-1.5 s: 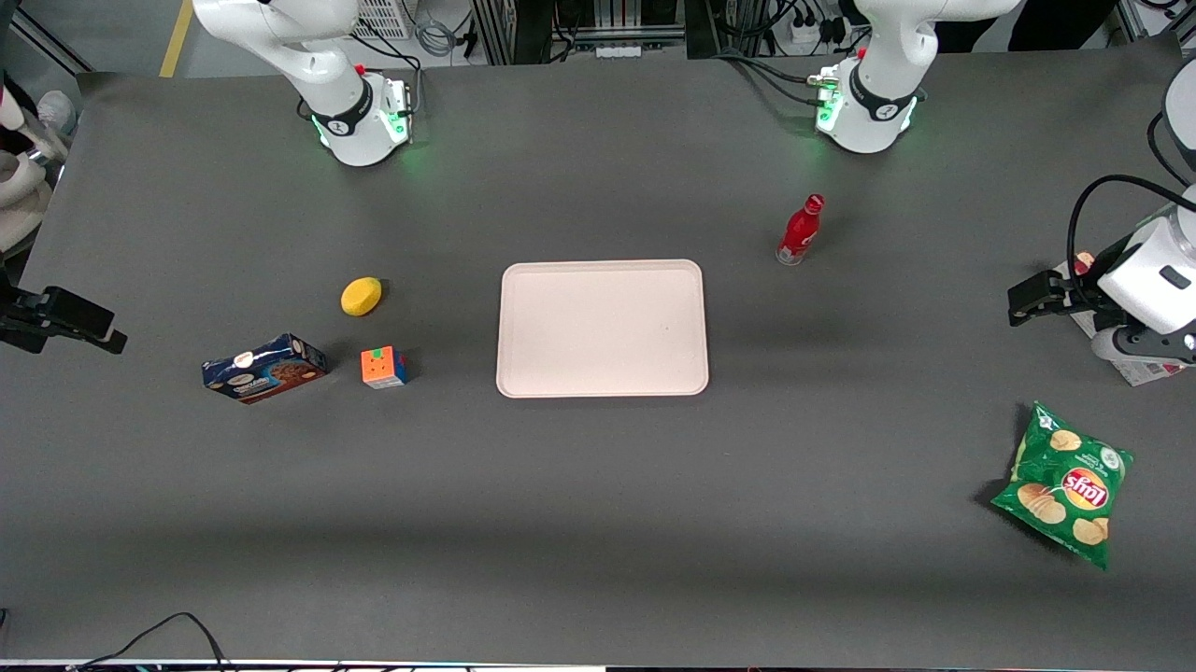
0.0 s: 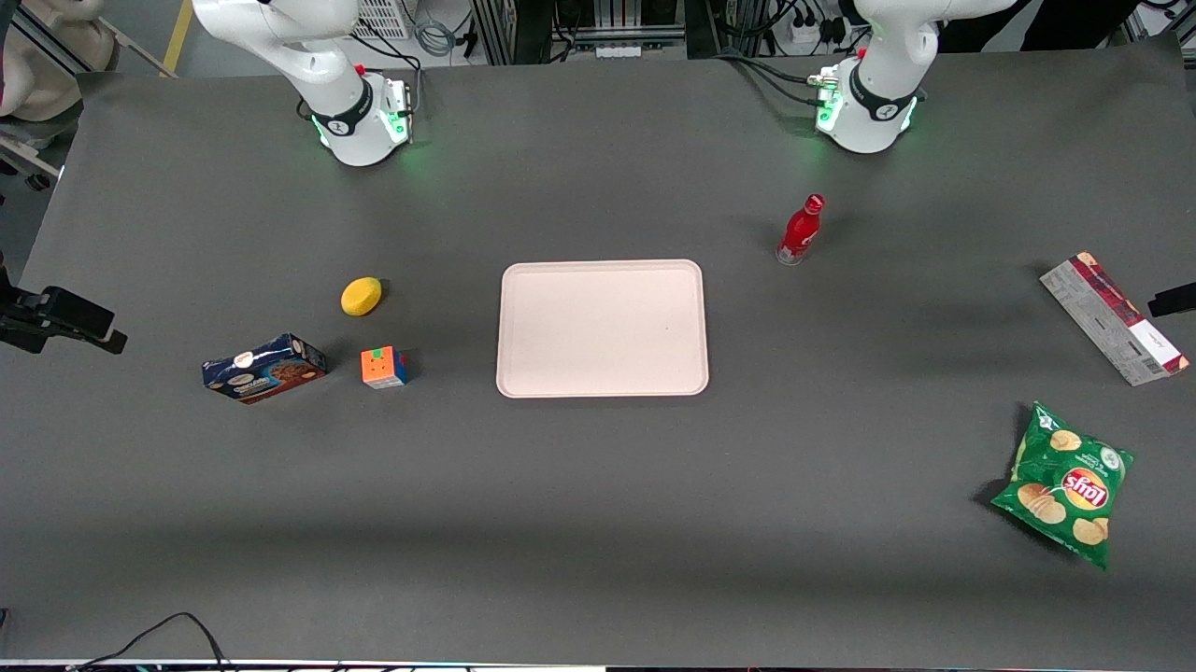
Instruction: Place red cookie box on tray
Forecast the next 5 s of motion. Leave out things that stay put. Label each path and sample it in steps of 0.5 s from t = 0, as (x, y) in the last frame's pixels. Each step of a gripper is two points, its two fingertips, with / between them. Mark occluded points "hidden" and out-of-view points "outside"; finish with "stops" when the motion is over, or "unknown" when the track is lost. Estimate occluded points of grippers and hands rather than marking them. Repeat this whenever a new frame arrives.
red cookie box: (1114, 319) (1114, 319) (1114, 319) (1114, 319) (1117, 321) (1124, 324) (1136, 325) (1166, 319) (1159, 316) (983, 320) (773, 270)
gripper: (1155, 309)/outside (1145, 296)/outside (1117, 299)/(1170, 283) (1096, 313)/(1147, 300) (1086, 318)/(1133, 306) (1098, 327)/(1130, 321) (1130, 344)/(1142, 343) (1194, 328)/outside (1155, 331)/(1171, 331) (960, 336)/(975, 335) (760, 290)/(777, 289)

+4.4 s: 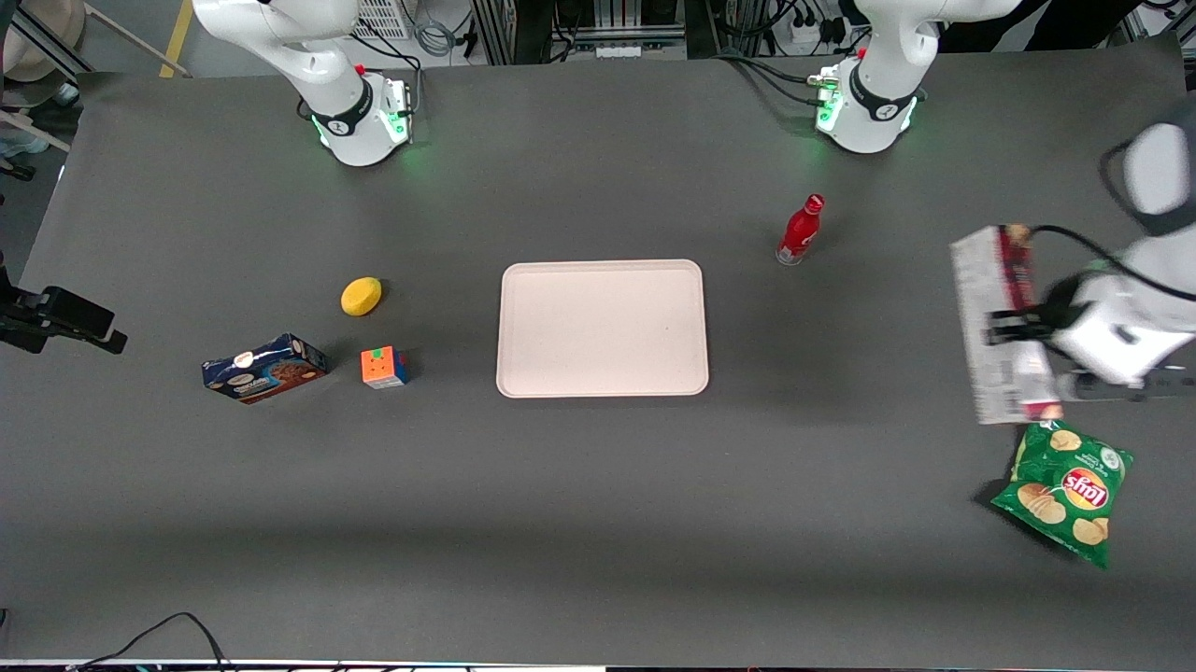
red cookie box: (1005, 325) (794, 275) (690, 249) (655, 256) (654, 281) (664, 298) (671, 308) stops
gripper: (983, 338)/(999, 337) (776, 294)/(792, 293) (669, 263)/(684, 261) (632, 248)/(645, 246) (650, 292)/(663, 291) (657, 307)/(671, 306) (657, 317)/(677, 315) (637, 322)/(686, 318) (645, 320)/(700, 319) (748, 272)/(818, 280) (909, 262)/(988, 263)

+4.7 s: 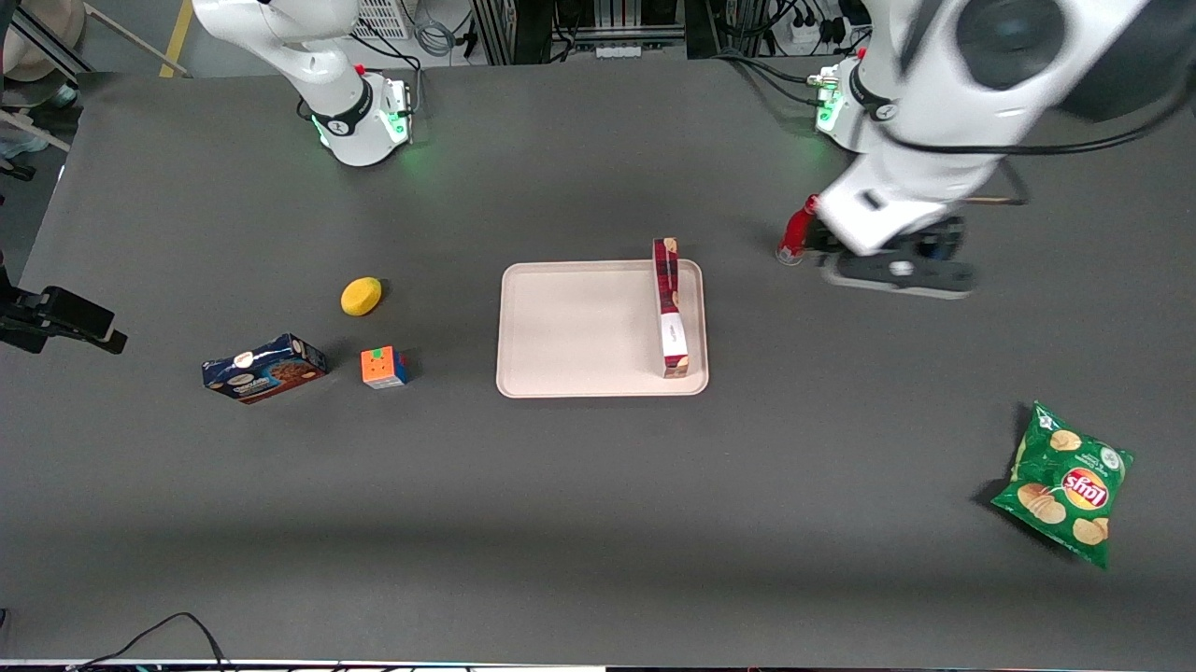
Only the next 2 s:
gripper: (828, 262)/(904, 270) (950, 266)/(1028, 265) (968, 276)/(1041, 273) (998, 279)/(1071, 274) (1004, 280)/(1079, 276)

